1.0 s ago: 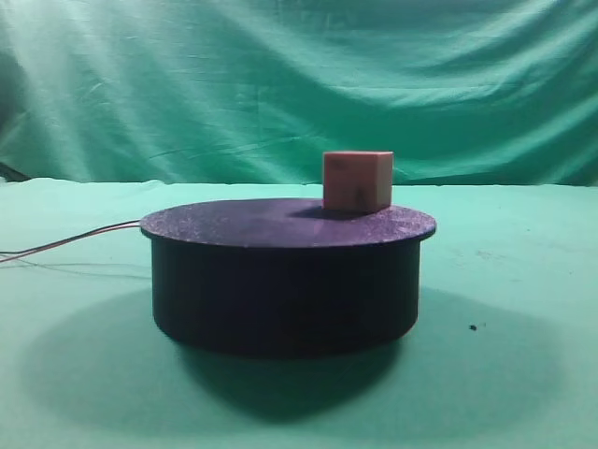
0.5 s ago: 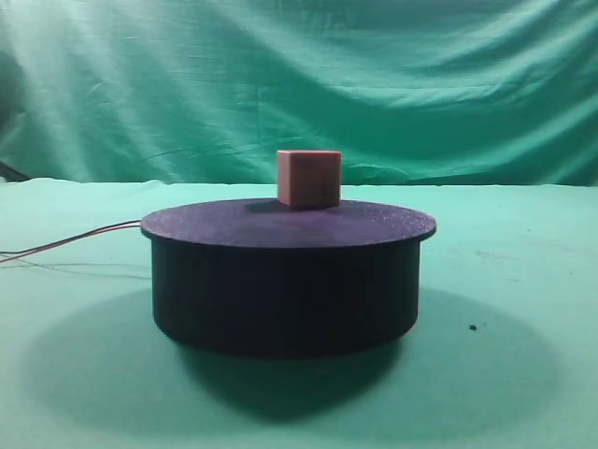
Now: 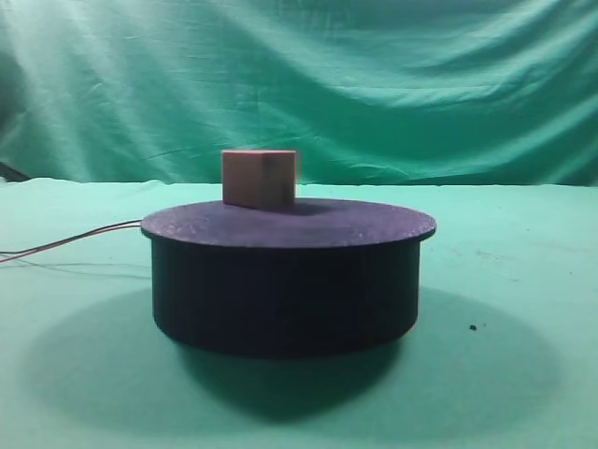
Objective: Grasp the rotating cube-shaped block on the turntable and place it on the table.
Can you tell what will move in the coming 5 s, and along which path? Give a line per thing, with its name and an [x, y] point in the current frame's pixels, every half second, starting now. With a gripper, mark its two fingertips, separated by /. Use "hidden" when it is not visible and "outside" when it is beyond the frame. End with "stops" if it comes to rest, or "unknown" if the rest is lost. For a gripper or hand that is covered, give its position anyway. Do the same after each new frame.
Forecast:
pink cube block: [259, 180] [213, 182] [193, 187] [219, 194] [281, 197] [350, 195] [384, 185] [450, 142] [550, 243] [557, 285] [557, 285]
robot gripper: outside outside outside outside [473, 66]/[573, 127] [372, 72]/[511, 140] [361, 159]/[448, 185] [424, 163]/[484, 160] [514, 251]/[590, 237] [488, 251]/[596, 234] outside

